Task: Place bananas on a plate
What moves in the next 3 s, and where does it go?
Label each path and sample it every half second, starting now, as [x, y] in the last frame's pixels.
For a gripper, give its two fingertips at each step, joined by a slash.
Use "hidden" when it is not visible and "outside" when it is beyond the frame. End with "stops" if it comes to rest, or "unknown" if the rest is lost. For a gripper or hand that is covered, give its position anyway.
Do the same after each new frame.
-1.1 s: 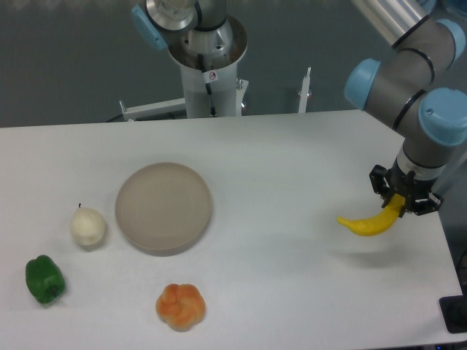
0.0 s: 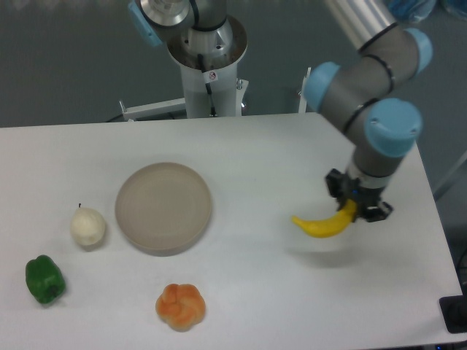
yellow banana: [336, 219] [251, 203] [194, 205] [175, 217] [173, 222] stops
gripper: [350, 214]/[349, 213] [260, 194]/[259, 193] [202, 198]/[201, 197] [178, 216]/[173, 211] [191, 225]/[166, 199] [266, 215]/[232, 196] [376, 211]/[334, 193]

